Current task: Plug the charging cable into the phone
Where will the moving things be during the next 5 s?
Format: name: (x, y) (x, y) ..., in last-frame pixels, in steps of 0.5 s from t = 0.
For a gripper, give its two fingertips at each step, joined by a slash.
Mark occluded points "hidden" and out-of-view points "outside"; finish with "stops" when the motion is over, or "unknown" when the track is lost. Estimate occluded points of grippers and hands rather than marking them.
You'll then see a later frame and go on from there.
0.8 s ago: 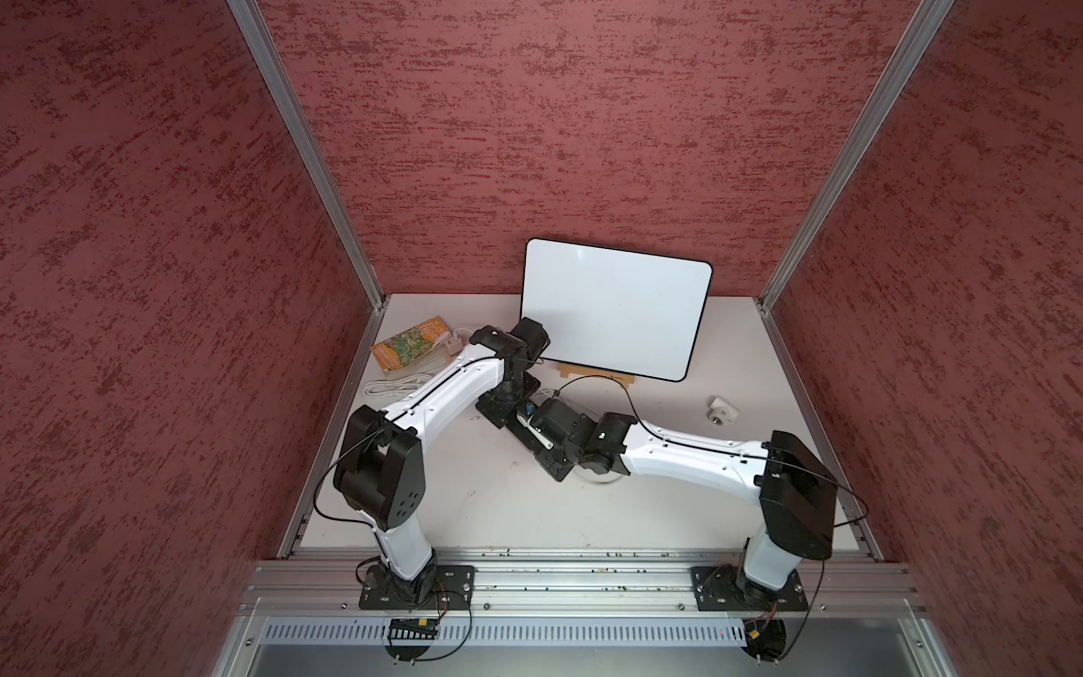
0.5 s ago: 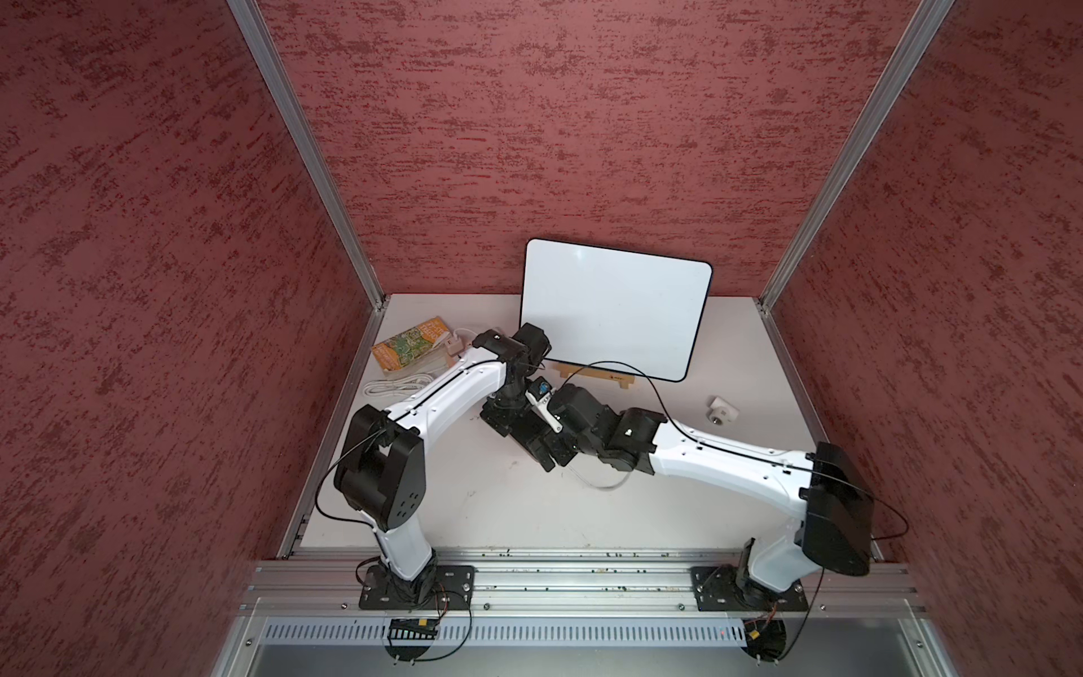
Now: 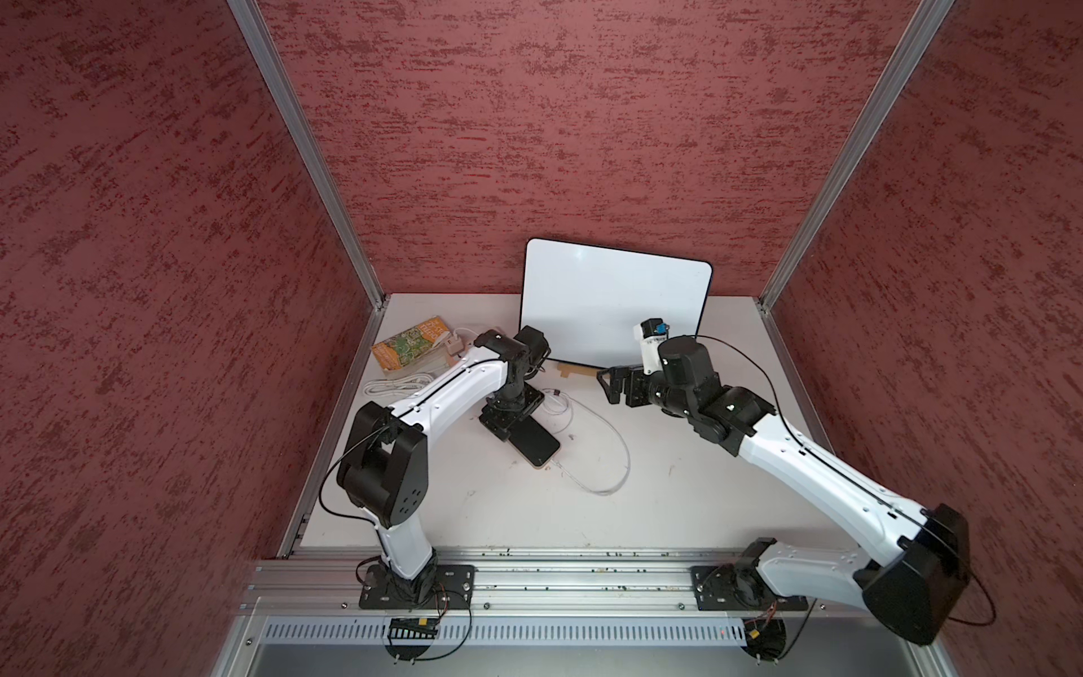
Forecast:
robot's left gripper: (504, 439)/(528, 415) (498, 442)/(522, 420) (500, 448)/(523, 428) (501, 451)/(523, 431) (502, 447)/(524, 428) (504, 444)/(526, 424) (504, 444)/(526, 423) (503, 449)/(529, 421) (505, 449)/(531, 420) (500, 455)/(527, 426) (479, 425)/(513, 396)
robot's right gripper: (597, 376)/(636, 372) (607, 385)/(638, 391) (600, 388)/(628, 392) (598, 388)/(625, 391) (597, 389)/(624, 392) (596, 390)/(624, 393) (595, 393)/(622, 396) (594, 393)/(621, 396) (594, 393)/(621, 396) (594, 393)/(621, 396) (615, 378)/(645, 379)

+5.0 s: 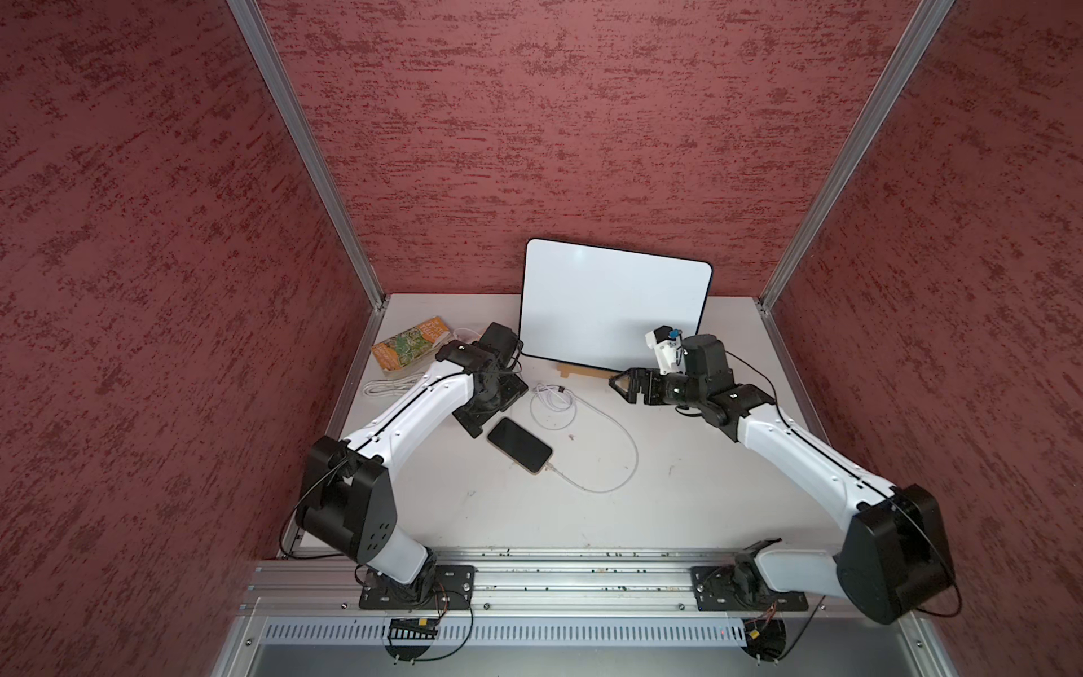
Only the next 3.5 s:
robot's left gripper: (481, 427)/(514, 397) (445, 393)/(487, 373) (418, 384)/(461, 368) (406, 378)/(450, 368) (414, 375)/(455, 369) stops
robot's right gripper: (611, 381)/(640, 382) (686, 350)/(722, 362) (693, 378)/(734, 383) (691, 373)/(732, 375) (692, 373)/(733, 374) (691, 379)/(732, 381) (686, 375)/(725, 375) (684, 375)/(723, 375)

